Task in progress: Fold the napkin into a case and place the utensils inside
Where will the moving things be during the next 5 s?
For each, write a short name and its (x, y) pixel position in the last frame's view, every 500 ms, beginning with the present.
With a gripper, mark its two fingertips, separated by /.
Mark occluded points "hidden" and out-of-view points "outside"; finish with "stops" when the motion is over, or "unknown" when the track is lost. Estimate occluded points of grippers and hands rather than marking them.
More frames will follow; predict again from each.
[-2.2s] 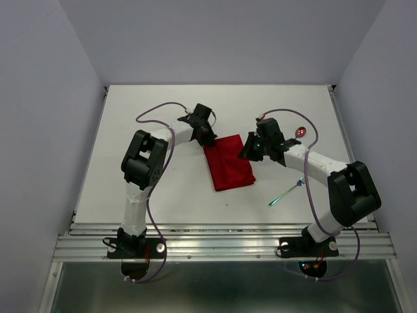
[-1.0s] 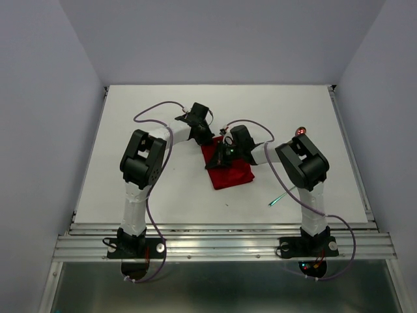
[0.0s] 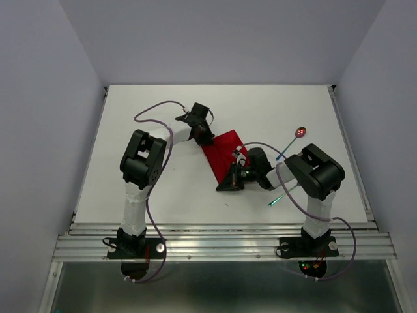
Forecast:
red cloth napkin: (227, 160) (226, 159) (225, 158) (225, 158) (224, 164) (222, 168) (222, 168) (221, 167) (221, 166) (222, 168) (223, 169)
robot's left gripper: (212, 143)/(212, 143) (211, 143)/(212, 142) (203, 146)/(216, 140) (204, 143)/(216, 139) (207, 145)/(217, 142) (210, 145)/(220, 142) (211, 146)/(221, 142) (211, 147)/(221, 143) (211, 147)/(221, 144) (207, 134)/(207, 134) (205, 143)/(205, 143)
robot's right gripper: (216, 190)/(216, 190) (222, 168)/(222, 168) (239, 141)/(245, 142) (246, 153)/(248, 153) (245, 164)/(245, 164) (242, 167)/(248, 168) (216, 152)/(216, 152) (214, 156)/(214, 156) (215, 154)/(215, 154) (216, 157)/(216, 157) (217, 158)/(217, 158)

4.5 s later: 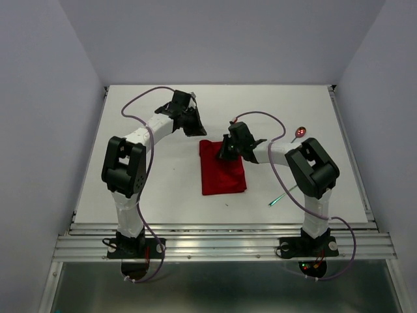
red cloth napkin: (222, 168) (223, 169) (223, 170) (223, 170) (222, 170) (221, 171) (223, 170) (224, 170) (217, 171) (211, 171) (207, 170)
robot's left gripper: (207, 134)/(207, 134) (205, 143)/(205, 143) (211, 144)/(211, 144) (215, 146)/(215, 146) (220, 146)/(220, 146) stops
robot's right gripper: (216, 157)/(216, 157) (217, 158)/(217, 158) (218, 159)/(218, 159) (218, 159)/(218, 159) (220, 159)/(221, 159) (241, 145)/(253, 149) (238, 149)/(245, 151) (240, 149)/(240, 149) (234, 153)/(234, 153) (224, 152)/(224, 152) (227, 155)/(237, 157)

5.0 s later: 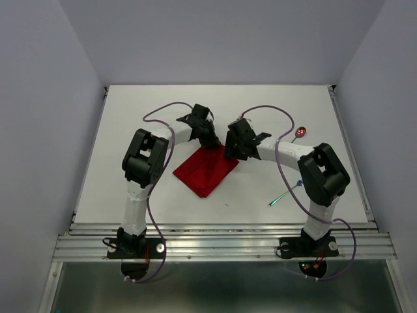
robot's right gripper: (225, 154)/(234, 156) (233, 161)/(242, 163) (233, 159)/(237, 160) (235, 158)/(235, 158) (223, 149)/(223, 149) (221, 154)/(228, 155) (236, 160)/(243, 163) (234, 159)/(238, 161) (236, 157)/(241, 160) (239, 159)/(239, 159) (238, 160)/(238, 160)

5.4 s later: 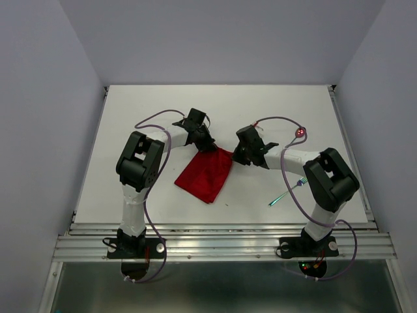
red cloth napkin: (205, 174) (205, 174) (206, 174) (206, 174) (206, 174) (206, 174) (206, 174) (204, 174) (201, 175) (199, 174) (196, 172)
robot's right gripper: (232, 157)/(232, 157) (226, 154)/(226, 154) (220, 152)/(220, 152) (234, 157)/(241, 160) (236, 162)/(241, 164) (236, 161)/(236, 161) (235, 159)/(235, 159) (225, 153)/(225, 153) (218, 152)/(218, 152) (213, 151)/(213, 151) (211, 154)/(211, 154)

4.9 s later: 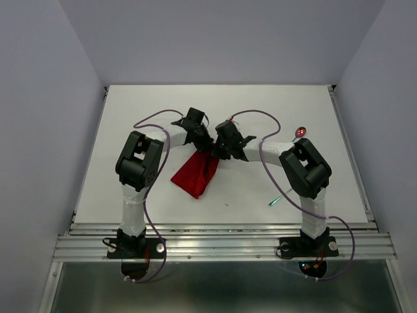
red cloth napkin: (197, 173) (196, 172) (195, 171) (200, 174) (202, 175) (205, 176) (209, 178) (213, 178) (215, 175) (216, 172) (215, 171)
robot's left gripper: (215, 148)/(215, 148) (210, 148)/(210, 148) (205, 140)/(205, 140) (183, 160)/(183, 160) (183, 173)/(183, 173) (191, 185)/(191, 185) (197, 187)/(197, 187) (200, 184)/(200, 184) (206, 185)/(206, 185) (209, 186)/(209, 186) (211, 186)/(211, 186)
robot's right gripper: (212, 154)/(212, 154) (210, 154)/(210, 154) (211, 155)/(211, 155) (215, 157)/(215, 157) (215, 158)/(215, 158) (215, 158)/(215, 158) (218, 159)/(218, 159) (217, 156)/(217, 156) (214, 150)/(214, 150) (211, 147)/(211, 147) (207, 146)/(207, 146)

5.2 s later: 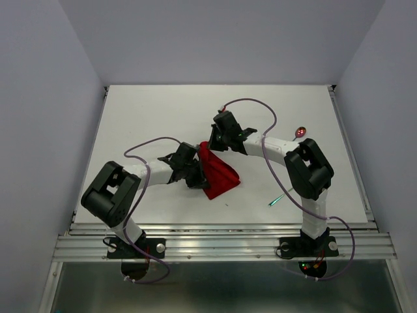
red cloth napkin: (215, 171) (212, 170) (212, 170) (211, 169) (208, 169) stops
robot's left gripper: (210, 186)/(210, 186) (192, 156)/(192, 156) (186, 152)/(186, 152) (189, 152)/(189, 152) (189, 152)/(189, 152) (189, 152)/(189, 152) (190, 152)/(190, 152) (189, 146)/(189, 146) (191, 146)/(191, 146) (192, 150)/(192, 150) (192, 150)/(192, 150)
robot's right gripper: (207, 146)/(207, 146) (207, 147)/(207, 147) (207, 147)/(207, 147) (205, 146)/(205, 146) (201, 146)/(201, 146) (193, 149)/(193, 149) (192, 153)/(192, 153) (192, 154)/(192, 154) (192, 154)/(192, 154) (190, 155)/(194, 155) (202, 155)/(202, 155)

